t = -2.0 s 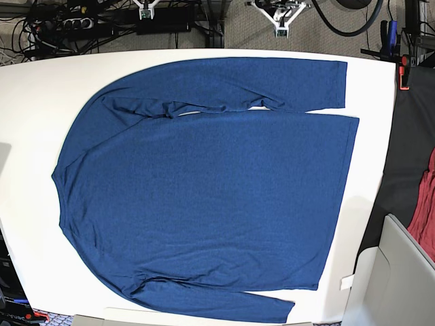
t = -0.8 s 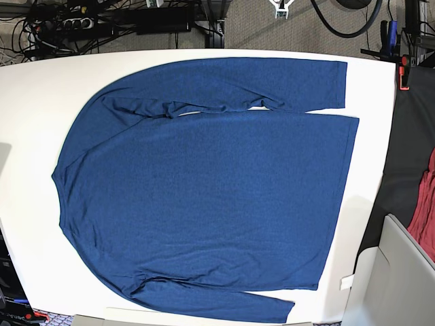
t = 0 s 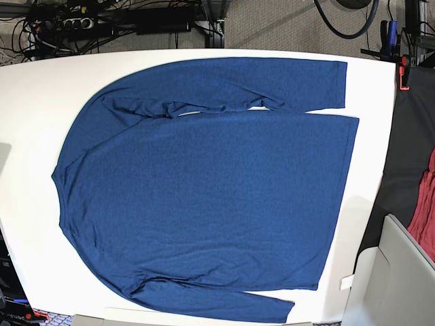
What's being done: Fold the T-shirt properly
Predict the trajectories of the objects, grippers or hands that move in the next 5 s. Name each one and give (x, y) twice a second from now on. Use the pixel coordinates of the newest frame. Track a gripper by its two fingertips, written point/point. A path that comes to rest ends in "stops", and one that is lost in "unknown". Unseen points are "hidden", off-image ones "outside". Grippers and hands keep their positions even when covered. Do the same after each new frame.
robot's left gripper: outside outside outside (363, 37)/(362, 37) (330, 56)/(322, 55) (340, 79)/(324, 79) (350, 87)/(333, 89) (351, 82)/(335, 86) (330, 84)/(325, 84) (326, 83)/(325, 83) (326, 83)/(324, 83)
robot's right gripper: outside outside outside (86, 13)/(85, 14) (86, 35)/(85, 35) (81, 51)/(79, 52) (78, 60)/(77, 61) (78, 61)/(77, 61) (56, 67)/(55, 68) (78, 91)/(71, 92) (83, 92)/(76, 90)

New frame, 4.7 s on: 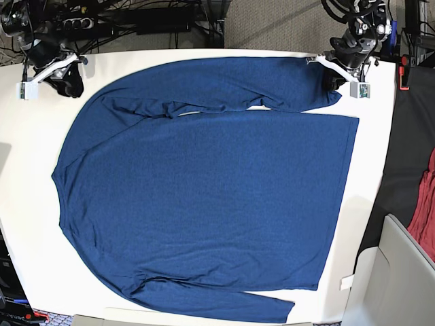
blue long-sleeved T-shirt: (209, 185) (209, 185) (209, 185) (209, 183) (203, 182) (192, 182) stops
robot's left gripper: (326, 83)/(325, 83) (325, 83)/(324, 83) (325, 83)/(324, 83) (325, 80)/(324, 80) (324, 64)/(322, 64) (342, 111)/(341, 111) (335, 139)/(333, 139) (333, 109)/(323, 110) (353, 111)/(339, 113) (345, 105)/(332, 107) (325, 107)/(324, 107)
robot's right gripper: (83, 90)/(75, 90) (83, 96)/(75, 93) (83, 109)/(76, 104) (100, 115)/(99, 114) (66, 86)/(65, 86) (65, 89)/(64, 88) (68, 91)/(67, 90) stops

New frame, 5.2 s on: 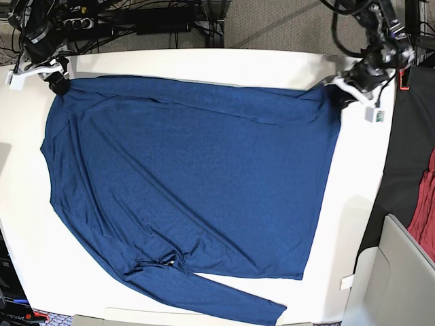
blue long-sleeved T-shirt: (190, 183) (195, 173) (191, 196) (192, 209) stops
robot's left gripper: (335, 104)/(334, 104) (345, 91)/(344, 91) (350, 153)/(349, 153) (344, 172)/(344, 172) (335, 164)/(332, 165) (350, 161)/(341, 164) (351, 149)/(339, 151) (339, 135)/(329, 139) (325, 151)/(315, 155) (317, 153)/(311, 157) (330, 142)/(322, 145)
robot's right gripper: (69, 90)/(68, 90) (70, 85)/(69, 85) (63, 136)/(62, 135) (68, 168)/(67, 167) (74, 177)/(72, 174) (72, 165)/(70, 160) (51, 165)/(46, 162) (46, 137)/(40, 133) (49, 135)/(42, 131) (37, 122)/(31, 117) (38, 124)/(32, 119)

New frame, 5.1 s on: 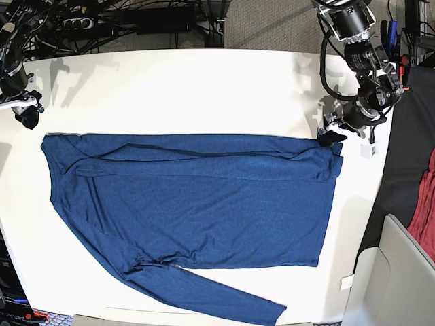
blue long-sleeved T-shirt: (192, 211) (192, 211) (192, 211) (192, 209) (192, 209) (191, 209) (191, 200) (190, 182) (188, 163) (188, 156) (188, 152)
robot's left gripper: (328, 139)/(320, 142) (325, 145)/(318, 149) (318, 153)/(317, 153) (323, 145)/(322, 145) (321, 144)/(321, 145) (321, 144)/(321, 145) (327, 135)/(326, 135) (336, 115)/(335, 116) (336, 90)/(335, 90) (335, 84)/(334, 84) (335, 74)/(334, 74)
robot's right gripper: (38, 124)/(32, 119) (38, 123)/(32, 118) (38, 123)/(32, 118) (46, 128)/(39, 121) (59, 142)/(52, 134) (59, 146)/(58, 144) (53, 127)/(52, 125) (44, 98)/(43, 96) (40, 85)/(39, 84) stops

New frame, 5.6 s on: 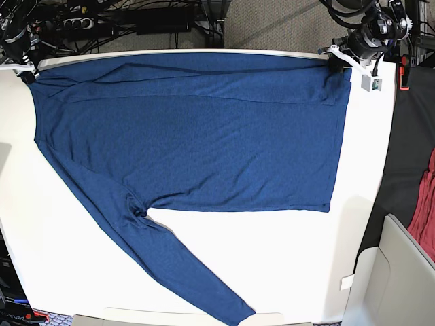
robot's left gripper: (334, 68)/(331, 68) (339, 63)/(329, 63) (363, 61)/(354, 63) (379, 130)/(369, 133) (354, 188)/(346, 192) (332, 200)/(324, 204) (331, 205)/(324, 210) (335, 201)/(327, 205) (316, 197)/(307, 200) (311, 199)/(310, 199) (313, 201)/(312, 201)
robot's right gripper: (37, 80)/(33, 74) (32, 77)/(28, 70) (30, 72)/(27, 66) (6, 106)/(1, 100) (40, 148)/(31, 146) (57, 167)/(48, 166) (57, 167)/(48, 166) (57, 167)/(48, 166) (57, 167)/(48, 166) (59, 174)/(51, 173) (75, 192)/(65, 193)

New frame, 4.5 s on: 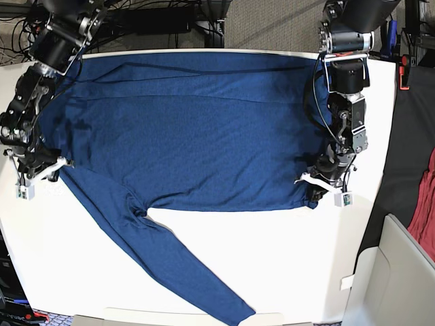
blue long-sleeved T-shirt: (188, 147) (188, 147) (188, 147) (188, 147) (188, 147) (182, 141) (182, 139) (181, 136) (180, 133) stops
robot's left gripper: (311, 199)/(310, 199) (313, 201)/(312, 201) (313, 199)/(312, 200) (313, 202)/(312, 202) (313, 200)/(312, 200) (312, 198)/(311, 198) (322, 189)/(321, 188) (341, 160)/(340, 160) (334, 163)/(332, 163) stops
robot's right gripper: (59, 174)/(51, 173) (75, 192)/(65, 193) (88, 190)/(68, 193) (95, 193)/(76, 195) (84, 182)/(78, 182) (68, 168)/(64, 168) (72, 161)/(67, 162) (56, 128)/(52, 128) (79, 164)/(64, 168) (108, 181)/(93, 185) (112, 177)/(99, 180)

